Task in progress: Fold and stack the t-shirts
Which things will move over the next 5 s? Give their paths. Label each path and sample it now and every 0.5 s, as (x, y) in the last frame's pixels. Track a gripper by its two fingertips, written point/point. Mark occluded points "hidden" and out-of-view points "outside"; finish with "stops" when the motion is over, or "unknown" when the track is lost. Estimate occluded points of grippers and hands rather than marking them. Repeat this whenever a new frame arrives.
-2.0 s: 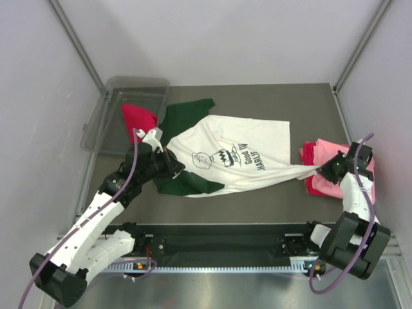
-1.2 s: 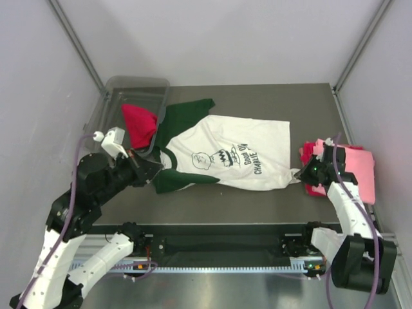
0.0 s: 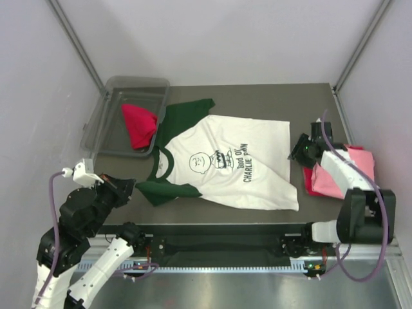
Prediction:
white and green Charlie Brown t-shirt: (222, 156) (223, 157) (225, 156) (227, 155) (230, 152) stops
robot's left gripper: (134, 179)/(134, 179) (137, 180)/(137, 180) (139, 175)/(139, 175) (149, 175)/(149, 175) (155, 173)/(155, 173) (163, 177)/(163, 177) (163, 177)/(163, 177) (163, 176)/(163, 176) (160, 173)/(160, 173) (157, 172)/(157, 172) (160, 166)/(160, 166)
robot's right gripper: (289, 159)/(298, 164) (286, 142)/(294, 146) (280, 131)/(287, 133) (286, 122)/(286, 122) (289, 109)/(297, 114) (293, 111)/(303, 118) (300, 155)/(309, 163) (303, 184)/(310, 192) (299, 190)/(303, 195) (302, 190)/(302, 190) (303, 181)/(304, 181)

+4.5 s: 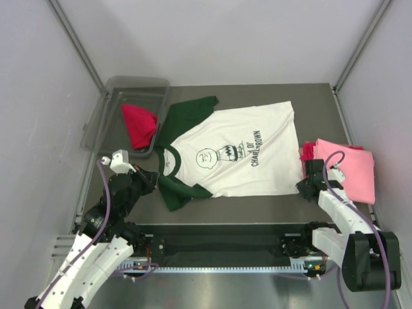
white and green Charlie Brown t-shirt: (230, 151) (229, 150) (228, 149) (227, 146) (226, 142) (224, 139) stops
robot's left gripper: (157, 172)/(157, 172) (160, 166)/(160, 166) (158, 156)/(158, 156) (159, 147)/(159, 147) (160, 134)/(160, 134) (153, 120)/(153, 120) (155, 116)/(155, 116) (159, 109)/(159, 109) (158, 105)/(170, 99) (154, 114)/(172, 105) (153, 164)/(168, 154)
robot's right gripper: (302, 190)/(302, 190) (303, 181)/(304, 181) (302, 171)/(302, 171) (301, 156)/(301, 156) (300, 147)/(300, 147) (298, 141)/(298, 141) (296, 133)/(296, 133) (295, 132)/(295, 132) (292, 132)/(301, 139) (292, 156)/(300, 163) (294, 156)/(297, 160)

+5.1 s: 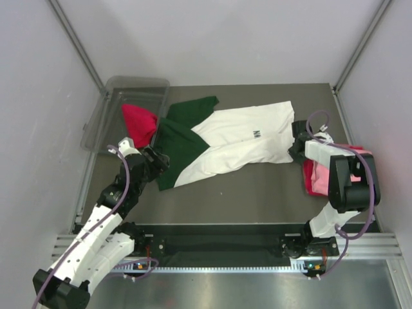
white and green Charlie Brown t-shirt: (224, 137) (226, 139) (227, 141) (227, 141) (226, 145) (226, 150) (225, 154) (225, 153) (230, 128) (235, 155) (233, 111)
robot's left gripper: (152, 167)/(167, 157) (156, 187)/(170, 177) (159, 195)/(169, 186) (161, 185)/(161, 185) (147, 178)/(147, 178) (145, 181)/(145, 181) (144, 183)/(144, 183) (144, 180)/(144, 180) (121, 110)/(121, 110) (81, 100)/(81, 100) (142, 86)/(142, 86)
robot's right gripper: (295, 158)/(296, 158) (301, 169)/(301, 170) (301, 175)/(301, 175) (302, 173)/(302, 173) (303, 176)/(303, 176) (306, 183)/(306, 183) (303, 191)/(303, 192) (304, 185)/(305, 185) (332, 122)/(332, 122) (374, 125)/(374, 125) (333, 104)/(333, 104)

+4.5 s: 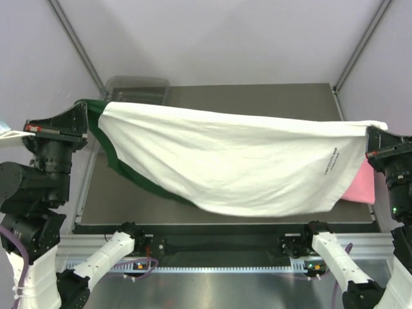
white and green Charlie Brown t-shirt: (235, 156) (232, 108) (230, 79) (227, 108) (224, 131) (224, 148) (226, 163) stops
robot's left gripper: (83, 100)/(83, 100) (144, 82)/(144, 82) (129, 26)/(129, 26) (147, 89)/(147, 89) (143, 130)/(143, 130) (140, 174)/(140, 174) (130, 197)/(137, 177) (138, 165)/(151, 151) (165, 141)/(183, 132) (175, 120)/(192, 113) (179, 112)/(195, 106)
robot's right gripper: (373, 125)/(373, 125) (331, 100)/(331, 100) (338, 53)/(338, 53) (312, 122)/(312, 122) (311, 155)/(311, 155) (312, 183)/(312, 183) (316, 189)/(322, 199) (319, 164)/(327, 173) (303, 148)/(310, 153) (297, 135)/(305, 139) (294, 129)/(301, 132)

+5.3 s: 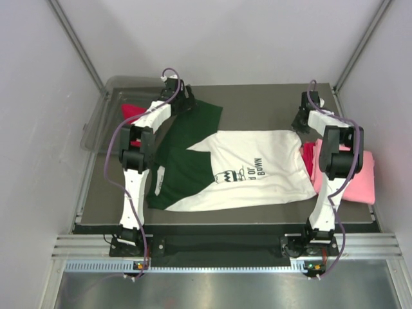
white and green Charlie Brown t-shirt: (226, 164) (226, 164) (226, 164) (226, 164) (226, 164) (227, 165) (228, 168) (229, 172) (230, 176) (231, 178) (231, 180)
robot's left gripper: (179, 112)/(195, 105) (179, 108)/(193, 102) (181, 105)/(191, 101) (188, 102)/(188, 102) (184, 92)/(184, 92) (180, 102)/(180, 102) (178, 112)/(178, 112) (175, 126)/(175, 126) (173, 142)/(173, 142) (173, 158)/(173, 158) (175, 173)/(175, 173)
robot's right gripper: (295, 131)/(295, 131) (295, 131)/(295, 131) (295, 131)/(295, 131) (294, 131)/(294, 131) (295, 128)/(295, 128) (299, 131)/(299, 131) (303, 137)/(303, 137) (306, 139)/(306, 139) (309, 142)/(309, 142) (310, 150)/(310, 150) (310, 156)/(310, 156)

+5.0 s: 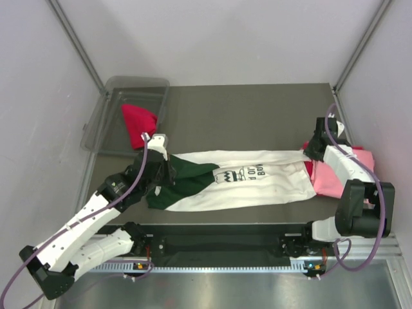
robot's left gripper: (174, 173)/(174, 173) (178, 187)/(178, 187) (182, 202)/(182, 202) (173, 206)/(190, 205) (167, 179)/(183, 172) (165, 181)/(179, 173) (163, 182)/(176, 174) (162, 181)/(175, 174) (161, 181)/(174, 174) (161, 178)/(174, 171) (161, 178)/(174, 171)
robot's right gripper: (310, 156)/(310, 156) (311, 161)/(312, 161) (311, 156)/(319, 162) (298, 151)/(307, 156) (232, 164)/(240, 164) (198, 175)/(205, 173) (190, 182)/(196, 180) (207, 203)/(209, 202) (219, 205)/(225, 200) (201, 192)/(208, 185) (192, 186)/(198, 178)

